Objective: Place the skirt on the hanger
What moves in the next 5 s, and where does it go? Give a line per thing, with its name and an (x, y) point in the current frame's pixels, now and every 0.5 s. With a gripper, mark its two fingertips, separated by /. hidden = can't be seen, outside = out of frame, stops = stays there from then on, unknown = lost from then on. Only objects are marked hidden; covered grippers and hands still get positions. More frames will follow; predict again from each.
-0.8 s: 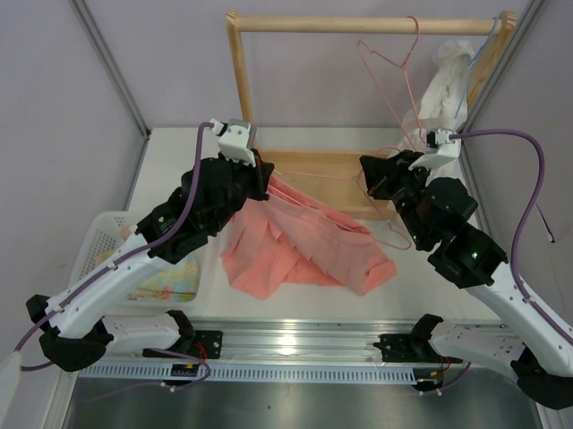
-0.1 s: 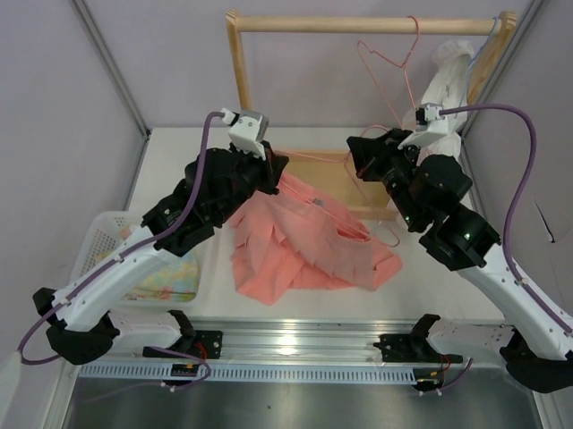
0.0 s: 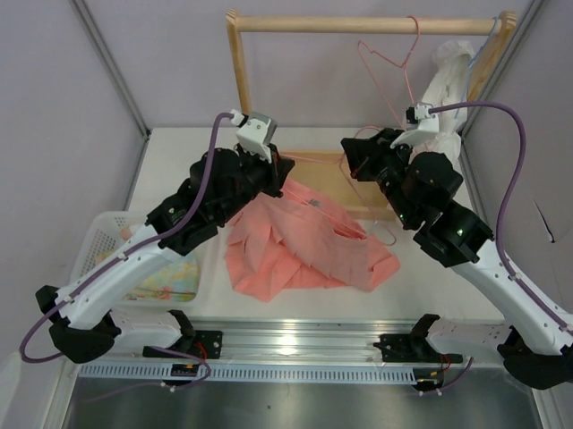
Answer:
pink pleated skirt: (303, 241) (303, 242) (300, 243) (296, 244) (294, 245) (292, 242) (291, 240) (287, 216) (278, 188) (266, 177) (262, 180)
pink wire hanger: (329, 181) (318, 178) (311, 181) (306, 177) (300, 168) (296, 163) (293, 160) (276, 129) (262, 97) (256, 87) (252, 90)
robot's left gripper: (294, 161)/(294, 161) (292, 145)/(308, 162) (310, 137)/(321, 158) (318, 139)/(324, 155) (323, 157)/(323, 157) (323, 153)/(323, 153) (314, 143)/(314, 143) (298, 125)/(298, 125) (268, 47)/(268, 47) (257, 47)/(257, 47) (261, 61)/(261, 61)
robot's right gripper: (346, 138)/(346, 138) (335, 131)/(335, 131) (319, 137)/(319, 137) (314, 132)/(314, 132) (311, 132)/(311, 132) (313, 130)/(313, 130) (310, 124)/(333, 123) (333, 139)/(362, 140) (365, 136)/(394, 141) (369, 136)/(398, 141) (366, 145)/(395, 150)

